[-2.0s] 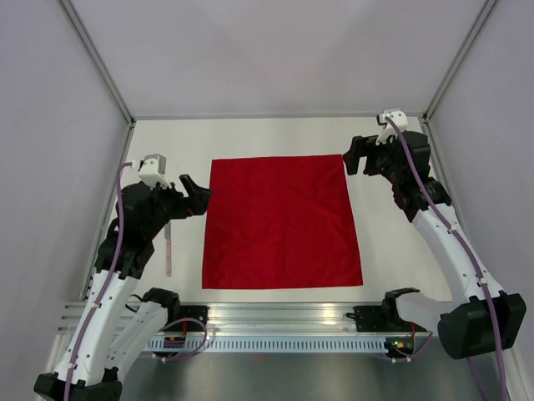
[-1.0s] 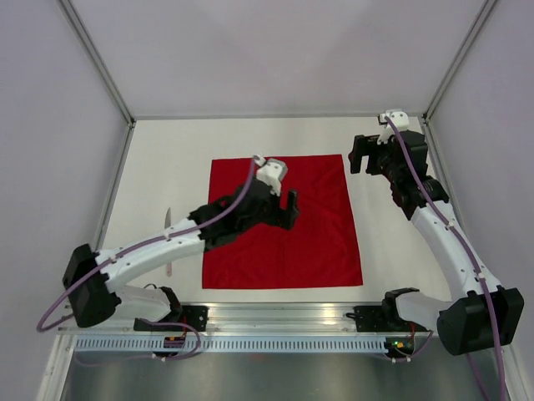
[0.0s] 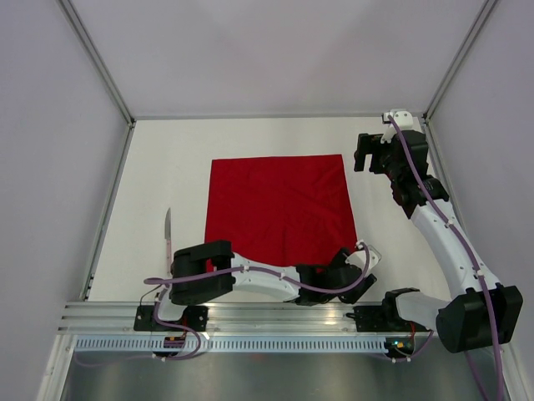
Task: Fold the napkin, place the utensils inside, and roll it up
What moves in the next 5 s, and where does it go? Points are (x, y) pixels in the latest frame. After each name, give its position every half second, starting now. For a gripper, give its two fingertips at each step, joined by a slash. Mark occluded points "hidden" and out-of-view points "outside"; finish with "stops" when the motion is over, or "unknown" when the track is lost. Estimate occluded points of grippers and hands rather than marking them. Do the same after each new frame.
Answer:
red cloth napkin: (280, 222) (280, 222) (281, 223) (283, 225) (281, 223) (274, 217) (263, 209) (258, 207) (256, 205) stops
robot's left gripper: (347, 268)/(363, 285) (348, 271)/(363, 287) (350, 272)/(361, 285) (356, 277)/(357, 278) (345, 260)/(345, 260) (305, 220)/(305, 220) (265, 197)/(265, 197) (254, 183)/(254, 183) (242, 180)/(242, 180) (235, 175)/(235, 175) (229, 170)/(229, 170)

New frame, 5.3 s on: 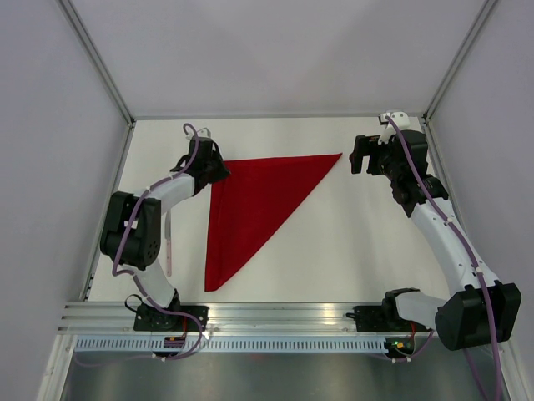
knife with pink handle: (169, 241) (169, 241) (169, 241) (169, 241) (169, 241) (169, 241) (169, 241) (169, 241) (169, 241) (169, 240) (170, 229)
robot's left gripper: (228, 172)/(228, 172) (224, 167)/(224, 167) (223, 165)/(223, 165) (221, 162)/(221, 162) (222, 160)/(222, 160) (219, 164)/(223, 162) (202, 168)/(213, 163) (170, 214)/(182, 204) (158, 242)/(169, 232) (167, 249)/(172, 244) (171, 232)/(172, 232)
robot's right gripper: (352, 155)/(381, 152) (352, 155)/(381, 152) (352, 155)/(381, 152) (352, 155)/(381, 152) (352, 155)/(381, 152) (352, 155)/(381, 152) (349, 158)/(377, 154) (340, 163)/(365, 158) (336, 167)/(360, 162) stops

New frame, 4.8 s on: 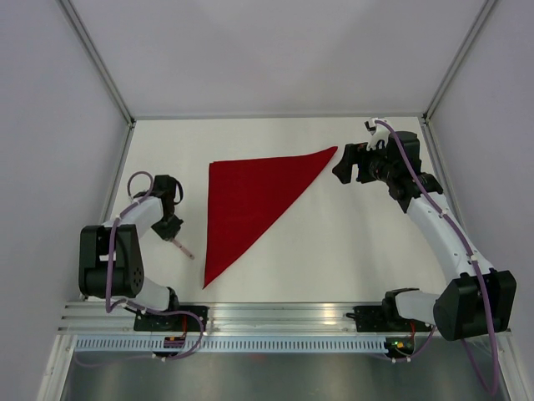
knife with pink handle: (169, 236) (175, 211) (202, 182) (262, 192) (275, 203) (277, 210) stops
robot's left gripper: (170, 239)/(171, 238) (173, 212)/(174, 212) (202, 176)/(203, 176) (262, 197)/(263, 197) (274, 206)/(274, 206) (275, 212)/(276, 212) (275, 214)/(275, 215) (275, 213)/(276, 213) (275, 214)/(276, 214) (273, 213)/(278, 216) (273, 207)/(282, 213)

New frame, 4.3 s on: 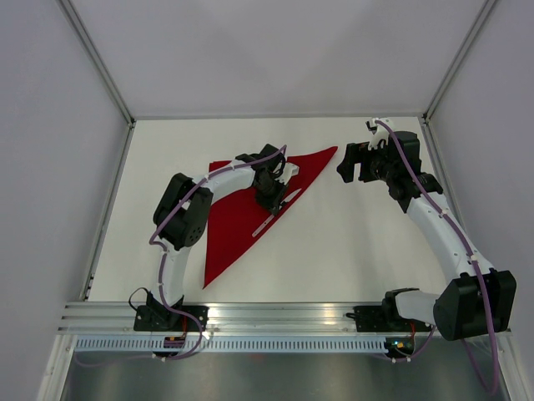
robot's left gripper: (274, 213)/(277, 215) (273, 211)/(280, 216) (270, 189)/(282, 195) (193, 135)/(213, 134) (174, 152)/(194, 148) (170, 161)/(191, 156) (171, 166)/(192, 162) (173, 168)/(193, 163) (174, 169)/(194, 164) stops
robot's right gripper: (339, 167)/(364, 163) (339, 167)/(364, 163) (334, 169)/(358, 163) (265, 222)/(277, 203) (234, 290)/(234, 269) (224, 301)/(220, 281) (214, 299)/(210, 282) (210, 287)/(208, 272) (209, 287)/(207, 276) (208, 286)/(207, 278) (207, 280)/(206, 278)

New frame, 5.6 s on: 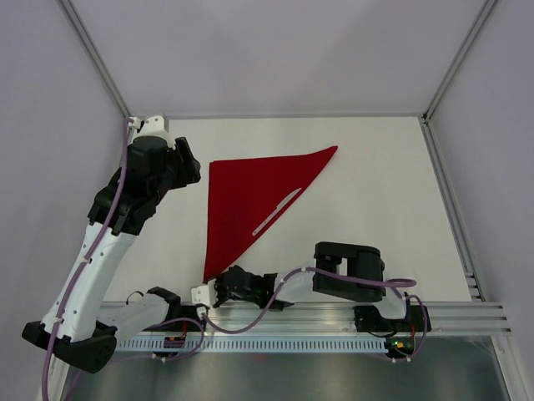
red cloth napkin: (251, 200) (252, 199) (254, 195) (257, 191) (259, 189) stops
robot's left gripper: (179, 168)/(198, 164) (181, 166)/(201, 162) (190, 164)/(208, 160) (199, 162)/(217, 159) (209, 170)/(226, 168) (219, 188)/(235, 185) (229, 195)/(244, 193) (234, 198)/(249, 196) (239, 200)/(253, 199) (256, 201)/(269, 199) (268, 195)/(280, 194)
robot's right gripper: (207, 276)/(207, 276) (206, 253)/(206, 253) (229, 219)/(229, 219) (259, 195)/(259, 195) (279, 187)/(279, 187) (287, 190)/(287, 190) (286, 192)/(291, 189) (291, 187)/(298, 183) (302, 170)/(310, 167) (329, 155)/(341, 155) (331, 148)/(343, 150)

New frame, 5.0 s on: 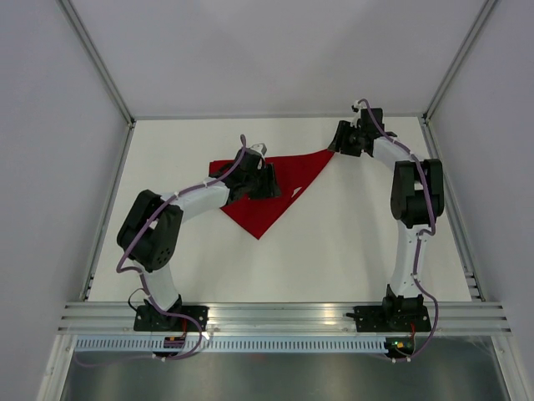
red cloth napkin: (259, 188) (259, 188) (259, 188) (259, 188) (259, 188) (258, 188) (256, 190) (252, 192) (250, 194) stops
robot's left gripper: (269, 195)/(281, 193) (270, 195)/(282, 194) (274, 194)/(286, 193) (281, 200)/(290, 198) (285, 197)/(294, 196) (286, 195)/(294, 194) (266, 166)/(273, 165) (247, 175)/(255, 172) (241, 183)/(248, 180) (238, 187)/(245, 185) (232, 187)/(241, 184)
robot's right gripper: (330, 148)/(342, 151) (328, 151)/(337, 154) (329, 151)/(333, 152) (328, 152)/(329, 152) (326, 150)/(326, 150) (313, 148)/(314, 148) (295, 156)/(296, 156) (266, 186)/(266, 186) (265, 210)/(265, 209) (264, 215)/(264, 215) (261, 221)/(263, 217)

